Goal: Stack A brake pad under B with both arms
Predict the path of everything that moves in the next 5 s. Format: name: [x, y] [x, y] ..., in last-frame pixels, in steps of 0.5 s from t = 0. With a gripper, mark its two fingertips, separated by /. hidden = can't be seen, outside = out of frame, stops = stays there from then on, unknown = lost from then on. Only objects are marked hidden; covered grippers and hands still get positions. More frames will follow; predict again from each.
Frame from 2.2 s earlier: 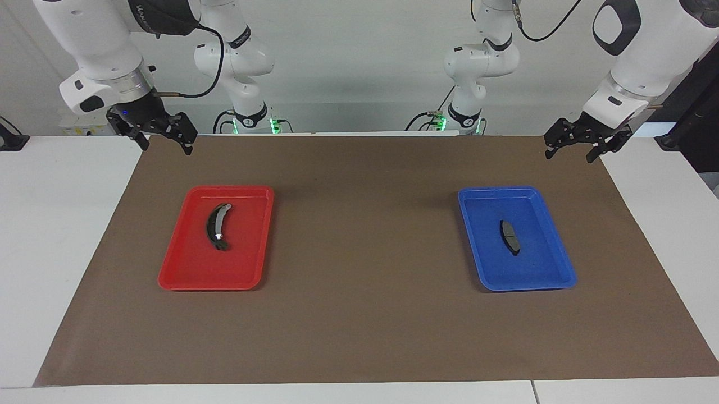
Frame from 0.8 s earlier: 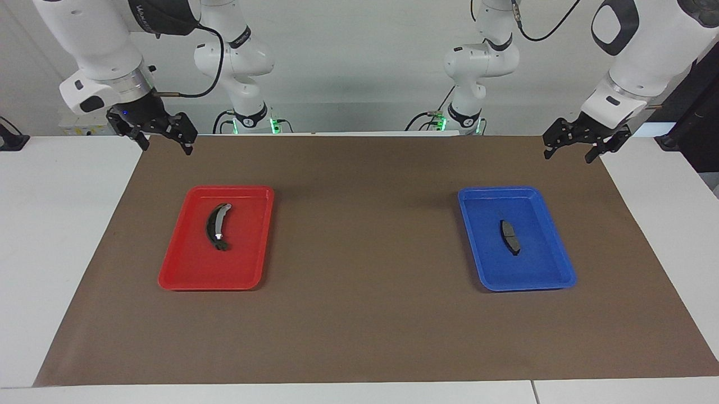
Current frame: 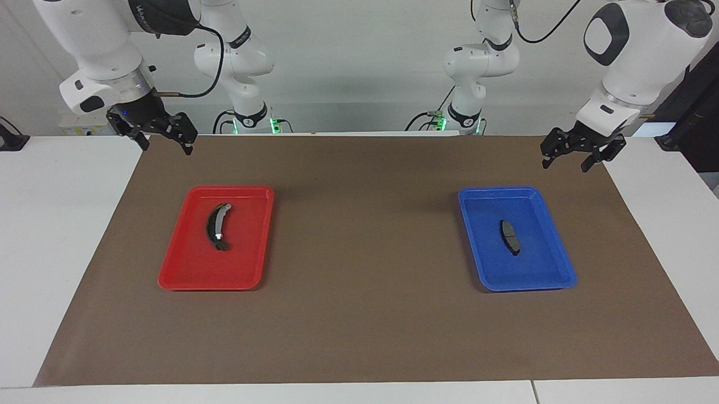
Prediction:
curved dark brake shoe: [218, 227] [218, 227] [218, 227] [218, 227] [218, 227] [217, 226] [217, 225] [212, 220] [204, 206] [211, 193] [248, 199]
small flat grey brake pad: [510, 237] [510, 237] [510, 237] [510, 237] [511, 237] [502, 234] [443, 226] [392, 226] [371, 232] [370, 236] [373, 240]
robot's left gripper: [549, 165]/[586, 167] [529, 199]/[560, 201] [506, 232]/[535, 233] [499, 233]/[525, 232] [504, 233]/[516, 233] [502, 228]/[516, 229] [437, 220]/[451, 221] [382, 221]/[395, 222] [358, 227]/[371, 228] [364, 232]/[378, 232] [367, 233]/[397, 232]
robot's right gripper: [146, 147]/[187, 151] [155, 164]/[194, 168] [181, 206]/[216, 205] [195, 225]/[226, 222] [198, 232]/[228, 229] [201, 232]/[227, 229] [209, 231]/[223, 229] [202, 225]/[217, 223] [189, 209]/[206, 207] [202, 189]/[219, 188] [234, 198]/[251, 196]

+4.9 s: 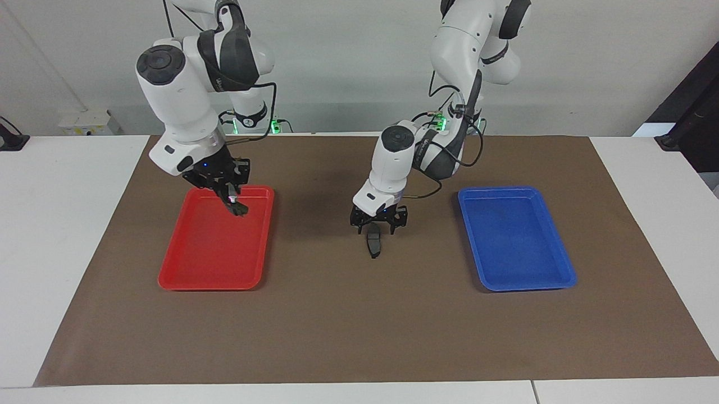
curved dark brake shoe: [230, 194] [288, 211] [347, 224] [366, 233] [366, 234] stops
robot's left gripper: [361, 232]/[389, 232] [407, 221]/[439, 221] [491, 200]/[526, 202] [532, 162]/[568, 166] [539, 155]/[576, 159] [538, 158]/[575, 162] [540, 161]/[577, 163] [544, 165]/[581, 166] stops
robot's right gripper: [219, 193]/[236, 191] [277, 210]/[293, 209] [337, 225]/[351, 225] [354, 235]/[368, 235] [354, 238]/[368, 238] [354, 238]/[367, 237] [356, 239]/[370, 238] [356, 240]/[370, 239] [358, 241]/[372, 240] [358, 241]/[372, 240] [354, 236]/[384, 232]

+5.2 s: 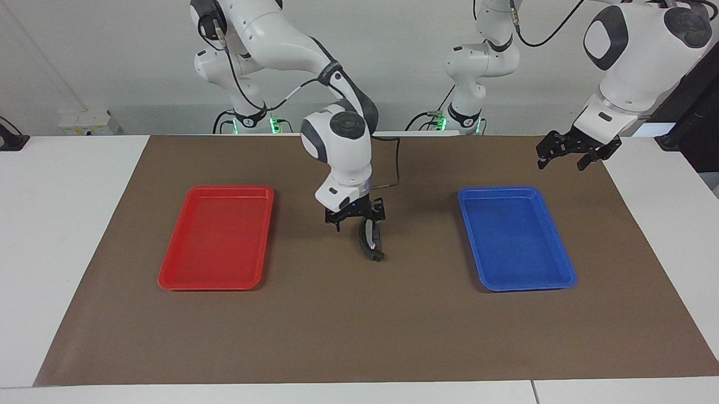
robot's right gripper: [340, 230]/[372, 228] [238, 215]/[276, 220] [186, 177]/[226, 184] [142, 142]/[182, 149] [145, 144]/[185, 150] [147, 142]/[187, 148] [148, 136]/[188, 141] stops

